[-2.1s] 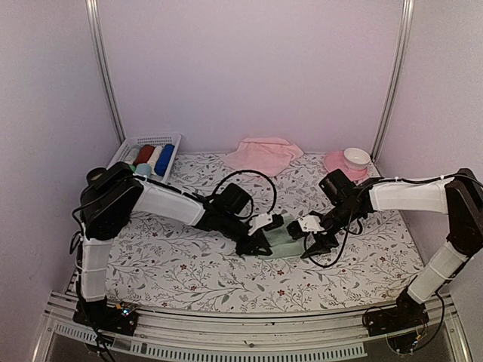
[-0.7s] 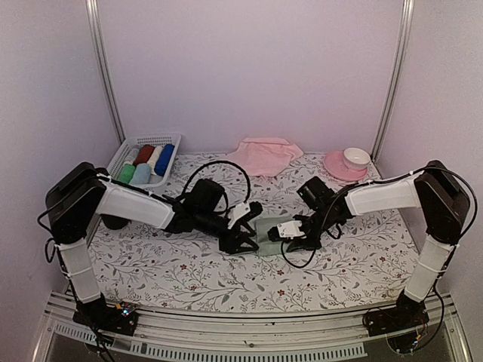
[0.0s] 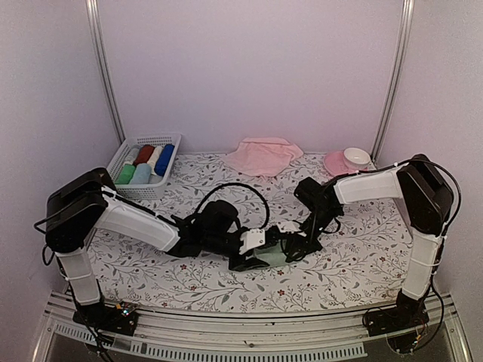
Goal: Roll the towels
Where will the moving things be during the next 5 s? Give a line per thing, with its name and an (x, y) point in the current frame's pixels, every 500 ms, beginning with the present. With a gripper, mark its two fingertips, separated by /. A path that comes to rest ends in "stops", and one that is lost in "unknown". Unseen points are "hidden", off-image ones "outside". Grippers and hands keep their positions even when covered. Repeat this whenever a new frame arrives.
light green towel: (271, 250) (273, 251) (278, 248) (278, 242) (275, 242) (271, 241) (268, 243) (268, 249) (269, 252) (274, 250) (270, 241)
robot's left gripper: (268, 248)/(268, 266) (271, 257)/(271, 267) (273, 258)/(273, 261) (268, 252)/(268, 255) (267, 250)/(268, 252) (264, 248)/(266, 252) (248, 245)/(253, 257) (260, 247)/(265, 267) (266, 254)/(268, 264) (272, 258)/(273, 261) (262, 248)/(264, 250)
robot's right gripper: (288, 260)/(286, 257) (289, 260)/(288, 257) (295, 251)/(291, 240) (301, 252)/(295, 237) (292, 258)/(286, 242) (286, 254)/(283, 241) (281, 249)/(279, 243) (282, 257)/(280, 252) (282, 258)/(280, 253) (292, 250)/(289, 239) (299, 248)/(293, 233)

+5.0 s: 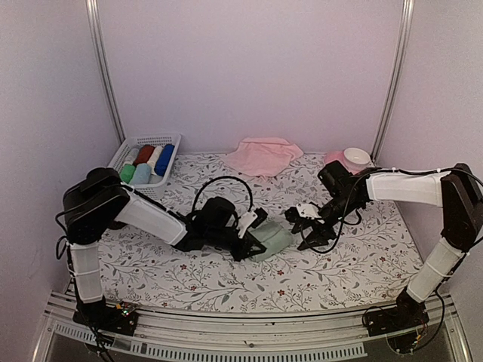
light green towel: (269, 241) (264, 240) (260, 239) (258, 239) (256, 238) (253, 239) (251, 239) (251, 239) (251, 239) (251, 239) (218, 209)
robot's left gripper: (262, 248)/(263, 249) (256, 246)/(257, 246) (253, 244)/(255, 245) (253, 244)/(254, 244) (248, 242)/(253, 242) (239, 227)/(250, 230) (236, 228)/(250, 230) (241, 234)/(253, 236) (245, 235)/(255, 238) (250, 240)/(254, 241) (240, 229)/(242, 229)
robot's right gripper: (299, 249)/(293, 233) (292, 244)/(286, 226) (282, 253)/(275, 235) (276, 252)/(269, 233) (270, 247)/(266, 233) (264, 241)/(261, 231) (264, 241)/(261, 231) (265, 241)/(261, 231) (265, 241)/(262, 231) (265, 241)/(262, 230) (274, 239)/(268, 209)

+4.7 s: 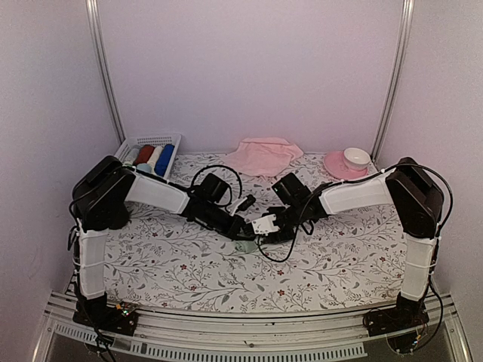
light green towel: (250, 239) (201, 193) (159, 156) (150, 165) (153, 172) (155, 176) stops
robot's left gripper: (252, 239)/(252, 239) (227, 207)/(229, 208) (152, 156)/(155, 156) (143, 168)/(146, 169) (144, 181)/(147, 181) (149, 185)/(152, 185) (149, 187)/(156, 186) (142, 179)/(153, 177) (154, 175)/(154, 175) (148, 182)/(148, 182) (143, 182)/(151, 181)
robot's right gripper: (266, 242)/(262, 228) (279, 219)/(277, 188) (279, 212)/(282, 181) (274, 224)/(275, 193) (274, 229)/(274, 199) (274, 230)/(274, 199) (274, 229)/(274, 199) (273, 232)/(272, 202) stops

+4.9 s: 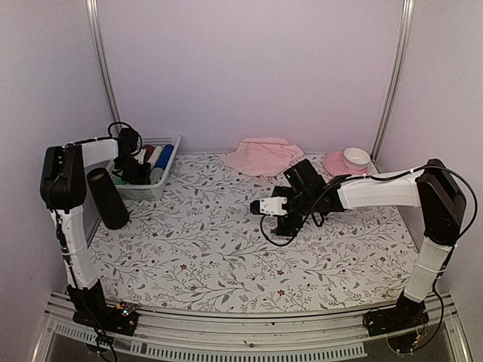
pink towel: (263, 156) (263, 156) (263, 156) (263, 156) (263, 156) (262, 157) (268, 171) (285, 199) stops
robot's left gripper: (144, 183)/(149, 183) (150, 145)/(169, 147) (199, 149)/(222, 156) (202, 174)/(227, 182) (196, 190)/(222, 198) (192, 190)/(219, 199) (195, 196)/(220, 208) (248, 214)/(264, 241) (254, 216)/(270, 239) (258, 207)/(273, 228) (246, 206)/(260, 229)
robot's right gripper: (272, 232)/(271, 202) (277, 224)/(280, 195) (295, 190)/(309, 169) (272, 174)/(285, 153) (265, 184)/(277, 165) (269, 172)/(272, 167) (279, 167)/(280, 166) (304, 176)/(304, 176) (308, 178)/(308, 178) (307, 182)/(308, 181) (313, 178)/(313, 177)

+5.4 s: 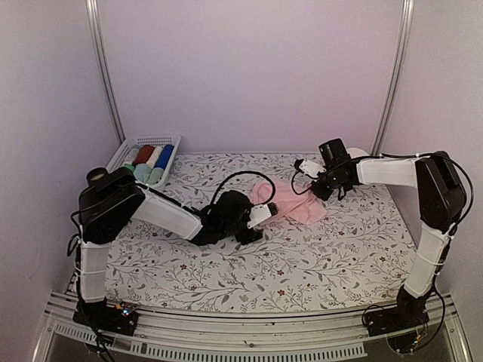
robot's left gripper: (250, 205)/(261, 229) (259, 207)/(266, 227) (262, 213)/(266, 224) (262, 222)/(262, 222) (265, 206)/(266, 206) (269, 200)/(269, 200) (275, 195)/(275, 195) (270, 196)/(271, 196) (271, 194)/(271, 194) (264, 188)/(264, 188) (239, 175)/(239, 176)
robot's right gripper: (315, 187)/(315, 186) (316, 191)/(317, 190) (316, 191)/(317, 190) (316, 191)/(317, 190) (311, 192)/(314, 186) (303, 186)/(307, 173) (285, 224)/(284, 215) (286, 215)/(285, 203) (285, 214)/(286, 205) (296, 191)/(296, 191) (320, 168)/(320, 167)

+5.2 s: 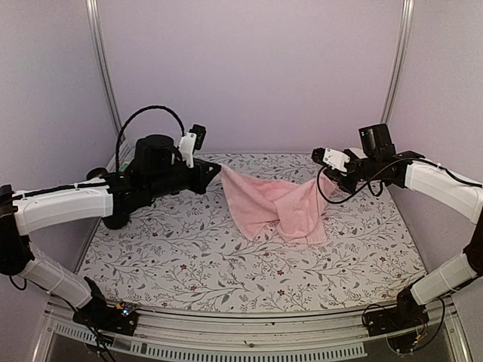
pink towel: (278, 204) (275, 218) (278, 219) stops
robot's left gripper: (220, 169)/(220, 169) (212, 204)/(212, 204) (209, 212)/(209, 212) (214, 211)/(214, 211) (217, 215)/(218, 215) stops
robot's right gripper: (322, 176)/(322, 175) (310, 203)/(314, 192) (322, 193)/(332, 175) (329, 189)/(339, 175) (322, 201)/(324, 193) (332, 196)/(340, 192) (330, 205)/(337, 205) (328, 206)/(333, 210) (328, 199)/(330, 206) (326, 192)/(328, 198) (325, 198)/(327, 202)

